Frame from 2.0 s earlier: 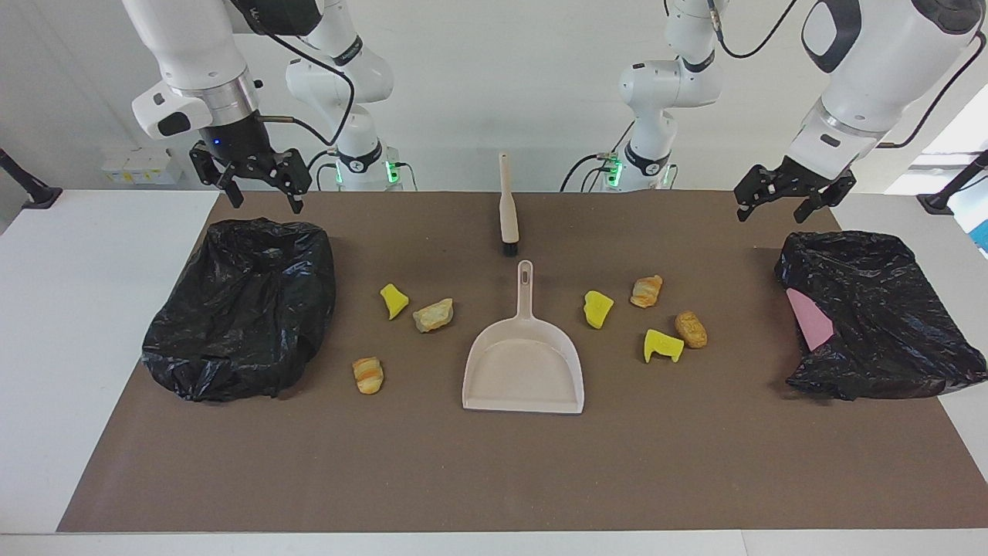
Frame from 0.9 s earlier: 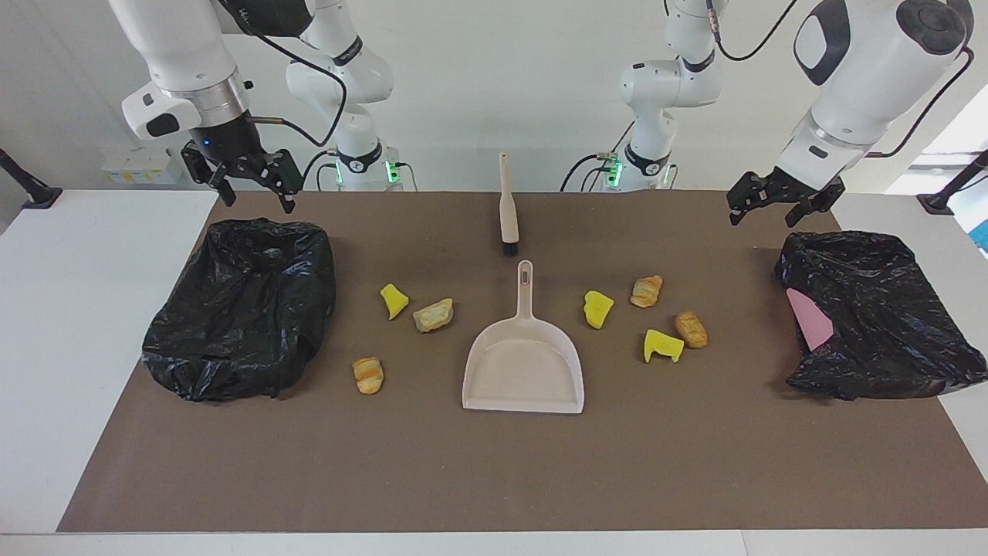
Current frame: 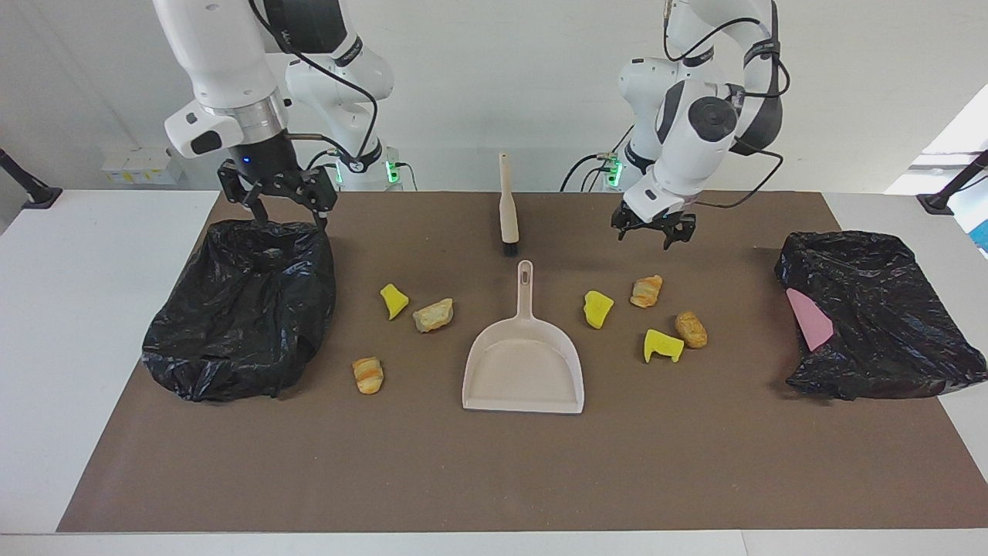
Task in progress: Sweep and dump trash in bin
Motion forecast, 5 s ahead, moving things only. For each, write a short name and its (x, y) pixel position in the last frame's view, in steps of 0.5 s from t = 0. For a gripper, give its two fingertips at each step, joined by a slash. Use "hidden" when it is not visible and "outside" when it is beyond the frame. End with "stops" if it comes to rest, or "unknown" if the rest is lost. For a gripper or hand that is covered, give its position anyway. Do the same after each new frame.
beige dustpan: (523, 360) (523, 360) (523, 360) (523, 360) (523, 360) (523, 360) (524, 358) (528, 352) (542, 336) (536, 326) (525, 318)
beige hand brush with black bristles: (508, 210) (508, 210) hidden hidden (511, 210) hidden (570, 221) (616, 239) (685, 267) (704, 291) (686, 312)
brown oval bread roll: (690, 329) (690, 329) (690, 329) (690, 329) (690, 329) (690, 329) (690, 329) (690, 329) (690, 329) (690, 329) (671, 337)
robot's left gripper: (622, 238)/(664, 247) (559, 221)/(596, 228) (497, 183)/(532, 189) (490, 185)/(521, 190) (503, 191)/(512, 192) (523, 198)/(533, 198) (552, 202)/(562, 202) (599, 218)/(609, 216) (666, 246)/(676, 244) (685, 270)/(695, 268) (666, 289)/(676, 288)
robot's right gripper: (268, 223)/(323, 228) (383, 271)/(434, 274) (464, 288)/(512, 291) (506, 297)/(549, 298) (511, 298)/(550, 299) (510, 299)/(543, 300) (517, 299)/(531, 300) (511, 290)/(525, 289) (498, 281)/(510, 275) (471, 298)/(478, 287) (464, 304)/(467, 293)

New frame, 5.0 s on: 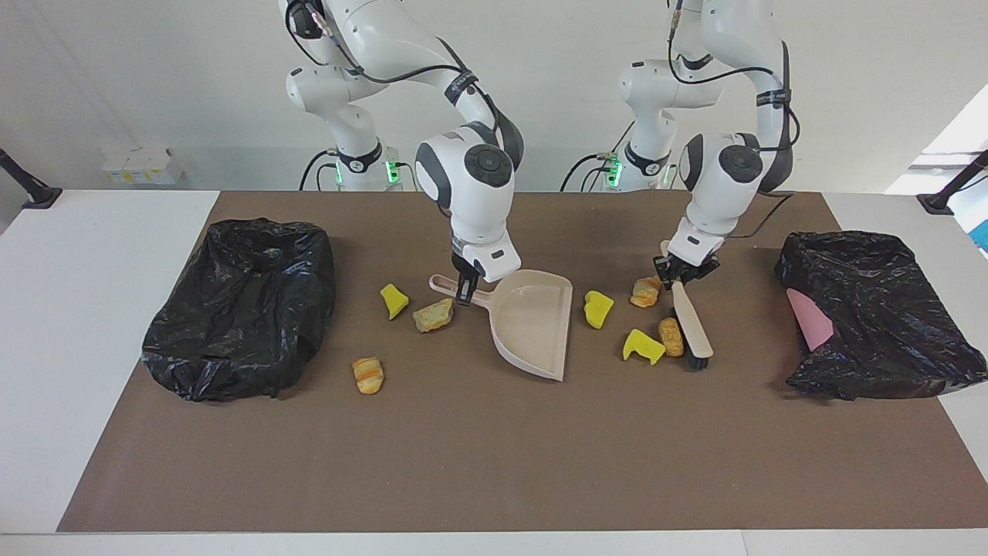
beige dustpan: (525, 318) (522, 311) (522, 309) (522, 309) (531, 304) (533, 300) (533, 300) (533, 300) (533, 300) (529, 302) (520, 306)
beige hand brush with black bristles: (687, 312) (629, 307) (569, 293) (582, 288) (636, 277) (662, 260) (654, 258) (611, 271) (558, 275) (581, 282) (602, 285)
yellow sponge chunk: (597, 309) (593, 306) (532, 287) (526, 284) (530, 280) (529, 278) (529, 276) (529, 276) (530, 273) (540, 276) (538, 282)
notched yellow and green sponge piece: (644, 346) (589, 340) (533, 335) (523, 332) (536, 327) (539, 322) (539, 321) (536, 320) (520, 317) (519, 320) (513, 323)
brown oval bread roll: (672, 337) (611, 329) (541, 316) (532, 312) (541, 307) (542, 302) (542, 301) (539, 301) (527, 298) stops
small striped croissant: (647, 290) (647, 290) (647, 290) (647, 290) (647, 290) (647, 290) (638, 294) (596, 308) (545, 311) (549, 321) (546, 326)
robot's left gripper: (666, 289)/(677, 288) (616, 281)/(626, 282) (561, 267)/(571, 269) (566, 264)/(576, 266) (620, 254)/(630, 252) (640, 239)/(649, 235) (632, 238)/(641, 234) (595, 249)/(604, 249) (547, 248)/(556, 248) (571, 261)/(581, 261) (582, 262)/(591, 261)

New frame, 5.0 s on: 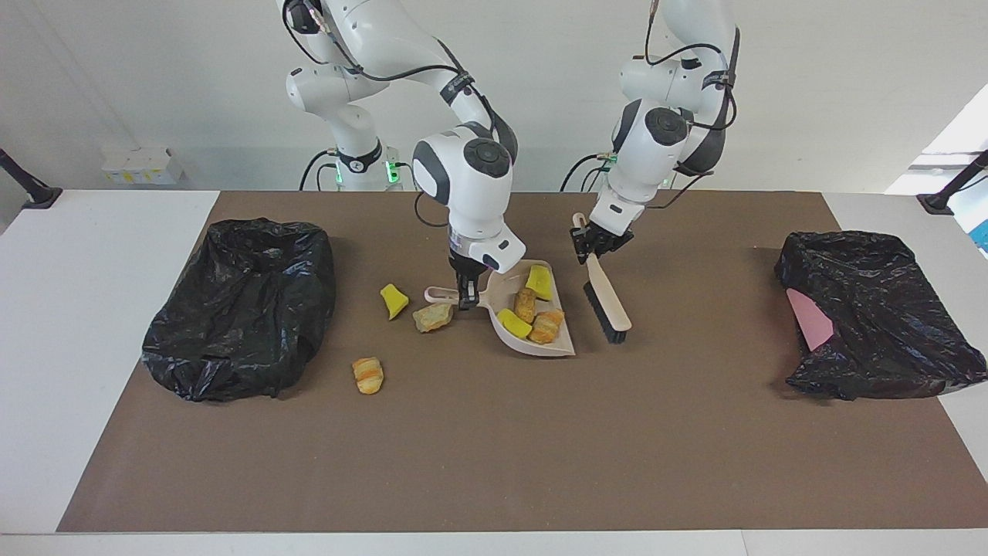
beige dustpan: (520, 306) (465, 297) (409, 289) (303, 263) (239, 253) (222, 261) (212, 262) (202, 251) (200, 235) (173, 210) (184, 213)
beige hand brush with black bristles: (602, 286) (572, 260) (543, 234) (537, 229) stops
yellow sponge chunk: (539, 283) (491, 273) (443, 264) (340, 238) (278, 230) (272, 241) (278, 249) stops
notched yellow and green sponge piece: (514, 323) (454, 315) (394, 308) (289, 281) (229, 270) (218, 276) (217, 280) (223, 273) (228, 263) (227, 280) (229, 297)
brown oval bread roll: (525, 304) (471, 296) (417, 288) (311, 259) (250, 248) (242, 257) (247, 264) (253, 264) (259, 264) (247, 272) (244, 272)
small striped croissant: (546, 326) (492, 319) (438, 312) (335, 280) (274, 267) (263, 279) (262, 290) stops
robot's left gripper: (581, 262)/(591, 261) (563, 242)/(573, 241) (528, 214)/(538, 214) (519, 211)/(539, 209) (540, 234)/(576, 233) (603, 250)/(645, 252) (668, 257)/(714, 261) (725, 235)/(775, 239) (750, 230)/(801, 235) (750, 224)/(801, 229) (753, 221)/(804, 225)
robot's right gripper: (462, 309)/(460, 297) (408, 301)/(408, 288) (331, 283)/(335, 271) (220, 256)/(225, 243) (148, 246)/(152, 234) (146, 249)/(149, 237) (140, 246)/(143, 234) (133, 230)/(135, 217) (140, 208)/(141, 194) (110, 174)/(112, 159) (109, 163)/(113, 150)

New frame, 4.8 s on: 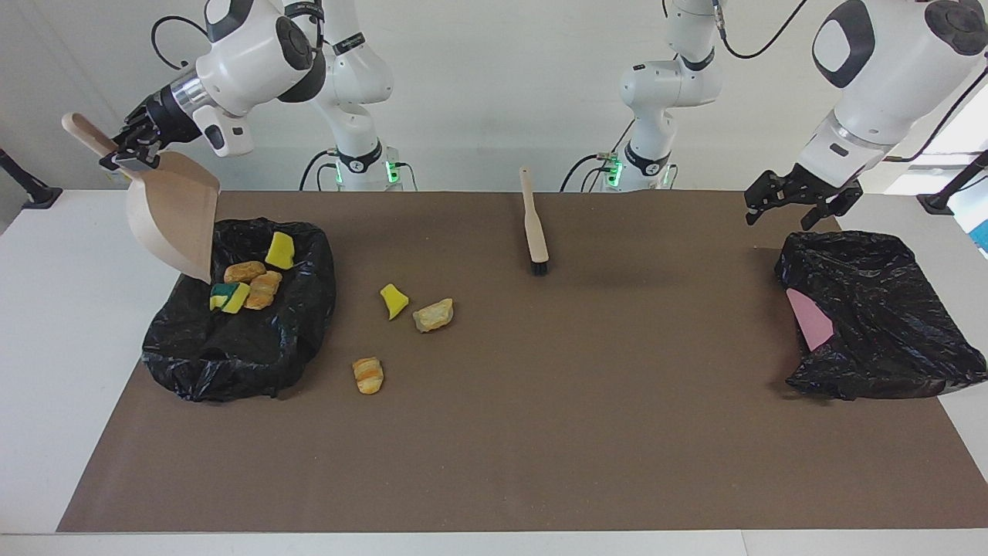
beige dustpan: (168, 207) (220, 227) (329, 274) (451, 320) (510, 351) (549, 372) (553, 378) (549, 384) stops
robot's right gripper: (105, 164)/(109, 151) (153, 179)/(160, 167) (259, 219)/(271, 210) (397, 253)/(411, 248) (476, 286)/(491, 284) (532, 305)/(547, 304) (541, 310)/(556, 310) (537, 320)/(551, 320) (519, 316)/(556, 316) (502, 264)/(550, 266) (504, 218)/(548, 218)

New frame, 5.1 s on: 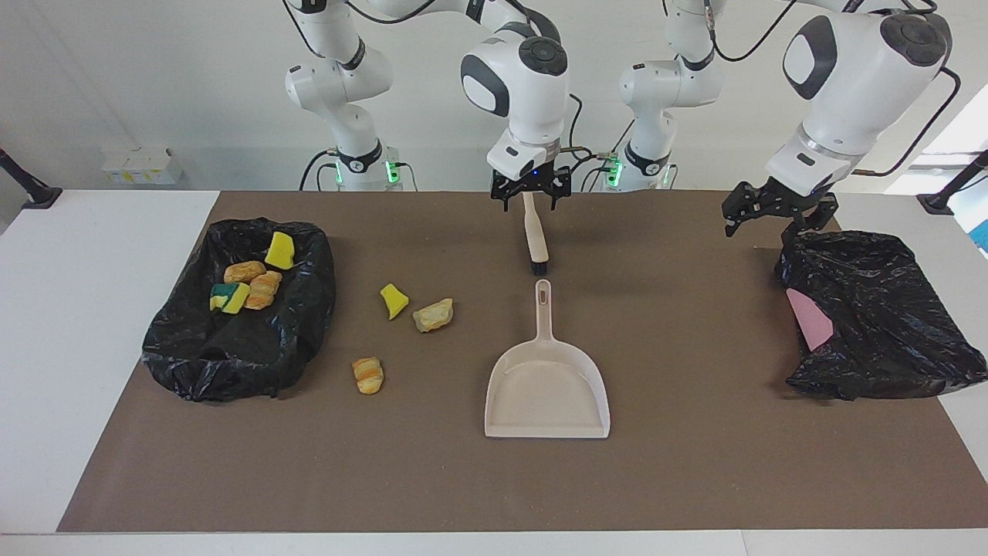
beige dustpan: (546, 386) (546, 386) (546, 386) (546, 386) (546, 386) (550, 388) (562, 386) (571, 369) (557, 338) (542, 309) (528, 299)
beige hand brush with black bristles: (534, 227) (534, 227) (534, 227) (532, 227) (527, 226) (501, 228) (449, 238) (391, 271) (351, 321) (341, 345) (363, 326)
small striped croissant: (367, 375) (367, 375) (367, 375) (367, 375) (367, 375) (367, 375) (367, 375) (367, 375) (367, 375) (372, 368) (386, 346)
robot's left gripper: (732, 234)/(784, 240) (666, 270)/(717, 278) (606, 301)/(653, 310) (562, 312)/(607, 321) (530, 314)/(572, 321) (541, 321)/(558, 324) (563, 319)/(578, 322) (601, 304)/(615, 311) (606, 293)/(615, 303) (592, 268)/(599, 280) (573, 262)/(579, 272)
robot's right gripper: (507, 208)/(549, 207) (506, 192)/(543, 189) (508, 197)/(543, 193) (516, 199)/(535, 198) (520, 199)/(530, 198) (496, 200)/(506, 201) (456, 199)/(466, 202) (396, 229)/(407, 233) (355, 282)/(368, 284) (338, 310)/(350, 310) (348, 293)/(360, 292)

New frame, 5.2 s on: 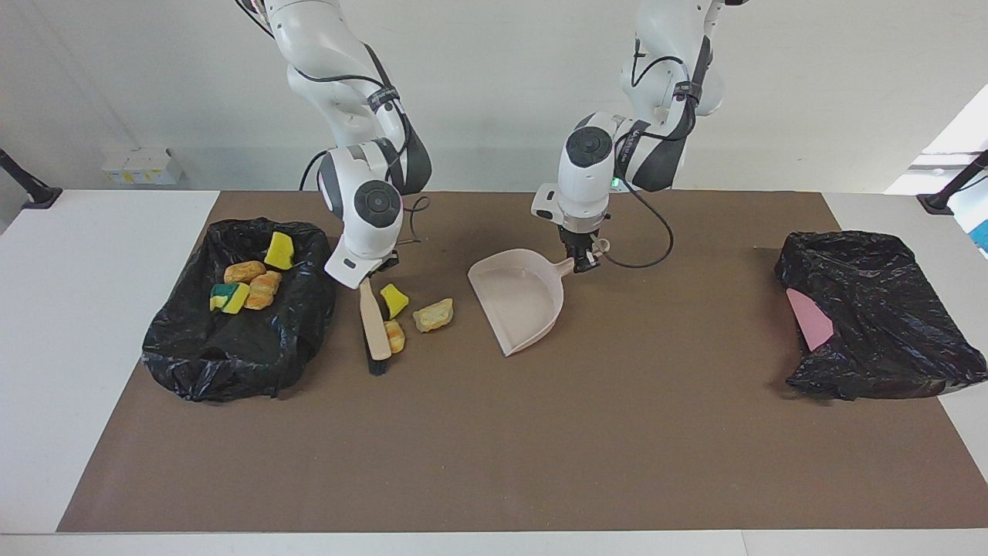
beige dustpan: (522, 295) (520, 295) (517, 295) (516, 294) (527, 300) (560, 314) (600, 316) (635, 305) (677, 295) (775, 285) (858, 264)
beige hand brush with black bristles: (372, 318) (415, 297) (475, 274) (488, 254) (463, 244) (437, 246) (473, 229) (508, 217) (521, 215) stops
small yellow sponge wedge: (394, 300) (427, 286) (461, 275) (465, 272) (476, 276) (507, 288) (552, 287) (601, 273) (647, 261) (743, 253) (826, 235)
pale bread piece: (434, 315) (463, 312) (520, 312) (524, 310) (536, 315) (570, 331) (613, 337) (651, 328) (698, 318) (796, 307) (877, 286)
small striped croissant: (392, 337) (432, 318) (492, 300) (503, 293) (513, 297) (544, 309) (584, 310) (624, 297) (671, 285) (768, 275) (849, 255)
robot's left gripper: (571, 261)/(578, 271) (570, 262)/(576, 272) (566, 266)/(572, 276) (566, 270)/(571, 280) (571, 273)/(575, 283) (613, 290)/(619, 301) (657, 295)/(664, 307) (676, 288)/(682, 301) (737, 274)/(745, 287) (840, 265)/(850, 278) (950, 241)/(959, 254)
robot's right gripper: (357, 276)/(368, 274) (406, 256)/(417, 255) (464, 236)/(475, 234) (484, 216)/(495, 215) (464, 202)/(475, 203) (427, 211)/(438, 212) (467, 193)/(478, 193) (504, 180)/(514, 180) (516, 187)/(525, 188) (514, 189)/(523, 189) (507, 190)/(532, 189)

